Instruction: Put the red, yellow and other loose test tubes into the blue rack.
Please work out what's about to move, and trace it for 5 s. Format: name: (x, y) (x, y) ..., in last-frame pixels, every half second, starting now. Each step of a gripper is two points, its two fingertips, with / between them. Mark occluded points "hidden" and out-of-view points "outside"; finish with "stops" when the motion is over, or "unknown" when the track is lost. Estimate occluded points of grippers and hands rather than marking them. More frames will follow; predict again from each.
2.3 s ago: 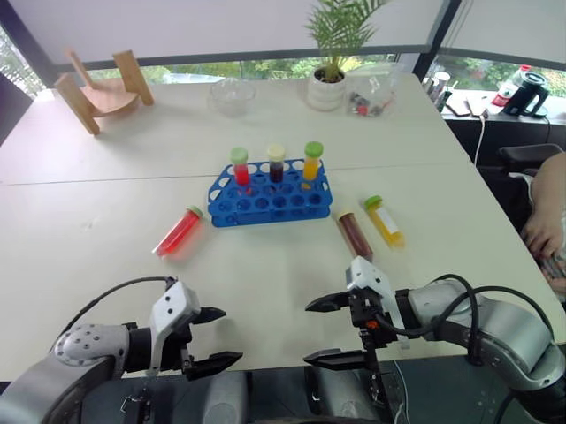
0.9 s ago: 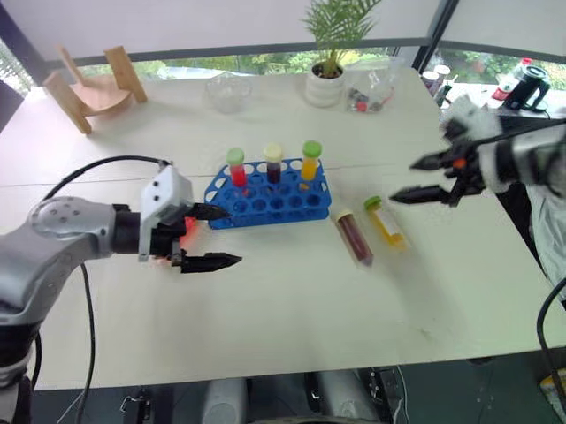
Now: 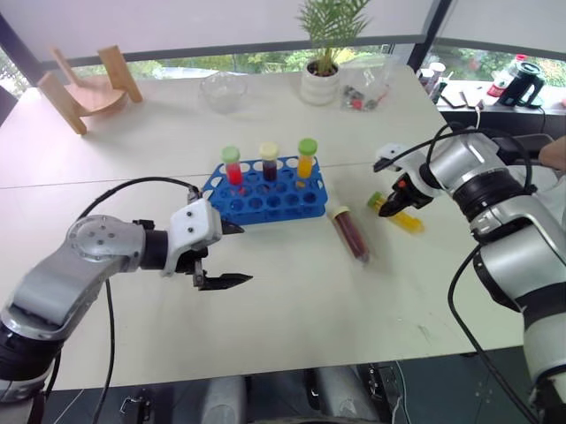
yellow test tube with green cap: (395, 213) (365, 197) (327, 177) (311, 172) (310, 182) (308, 186) (305, 186) (308, 187) hidden hidden (309, 187)
brown test tube with cream cap: (350, 234) (349, 233) (347, 233) (347, 232) (349, 231) (348, 231) (346, 232) (353, 238) (296, 194) (260, 172) (268, 186)
left gripper: (245, 231)/(253, 276) (232, 224)/(243, 267) (218, 218)/(231, 257) (213, 214)/(228, 252) (214, 211)/(229, 249) (221, 216)/(235, 255) (236, 223)/(251, 265) (234, 227)/(249, 267) (206, 216)/(221, 252) (194, 211)/(209, 245) (194, 211)/(209, 244)
right gripper: (386, 203)/(378, 215) (362, 186)/(351, 195) (333, 164)/(316, 169) (322, 151)/(299, 160) (325, 148)/(295, 171) (340, 167)/(315, 194) (341, 206)/(329, 222) (346, 229)/(341, 242) (296, 181)/(282, 193) (268, 157)/(247, 166) (276, 164)/(246, 182)

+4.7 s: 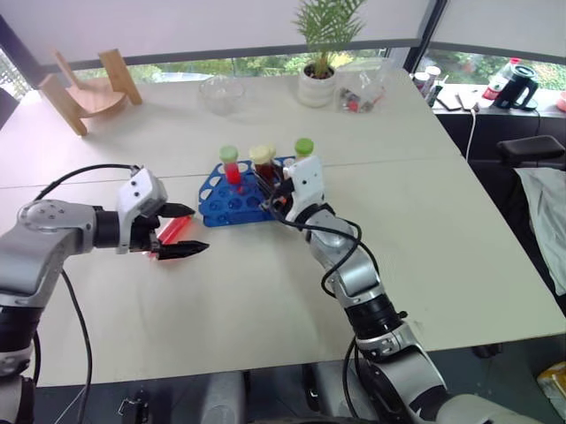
brown test tube with cream cap: (264, 178) (270, 191) (268, 192) (267, 192) (272, 191) (274, 191) (280, 191) stops
red test tube with green cap: (170, 232) (168, 233) (166, 234) (165, 234) (157, 202) (143, 163) (217, 170) (236, 175) (241, 176) (245, 178) (240, 179)
left gripper: (195, 212)/(210, 246) (193, 210)/(209, 243) (138, 178)/(163, 205) (169, 225)/(172, 235) (161, 192)/(166, 200) (148, 150)/(154, 156) (213, 155)/(228, 162) (231, 161)/(247, 169) (235, 163)/(252, 171) (238, 163)/(256, 172) (234, 165)/(250, 175)
right gripper: (272, 163)/(253, 171) (279, 165)/(241, 189) (264, 163)/(239, 200) (272, 244)/(268, 294) (280, 237)/(274, 284) (297, 233)/(288, 277) (305, 210)/(296, 248) (309, 204)/(297, 241) (307, 203)/(293, 238) (305, 202)/(290, 237) (299, 201)/(284, 235)

